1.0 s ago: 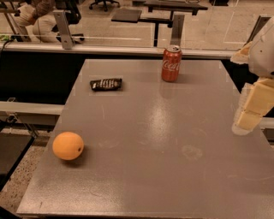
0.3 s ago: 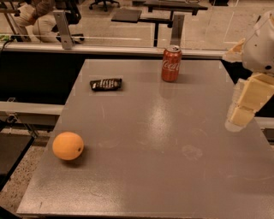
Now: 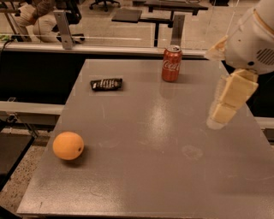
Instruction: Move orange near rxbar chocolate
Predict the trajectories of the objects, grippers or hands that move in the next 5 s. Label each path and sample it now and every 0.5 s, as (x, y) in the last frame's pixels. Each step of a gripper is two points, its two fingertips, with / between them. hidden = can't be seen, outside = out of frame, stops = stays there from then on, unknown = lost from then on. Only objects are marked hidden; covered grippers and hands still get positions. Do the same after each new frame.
orange: (68, 146) (68, 146) (68, 146) (68, 146) (68, 146) (68, 146) (68, 146) (68, 146) (68, 146) (70, 145) (84, 126)
robot gripper with cream fingers: (214, 125)/(207, 56) (177, 142)/(171, 66) (140, 158)/(135, 76) (107, 170)/(109, 92) (86, 169)/(95, 103) (79, 169)/(89, 108) (71, 174)/(82, 115) (66, 177)/(75, 123) (61, 175)/(68, 127) (64, 164)/(69, 129) (80, 140)/(83, 113)

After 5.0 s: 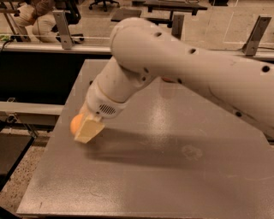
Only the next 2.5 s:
orange: (84, 126) (103, 106) (112, 96) (116, 90) (115, 90) (114, 91)
robot gripper with cream fingers: (80, 140)/(83, 113) (98, 120)/(101, 94) (108, 107)/(112, 84) (112, 100)/(116, 79) (110, 100)/(115, 79) (109, 101)/(114, 80)

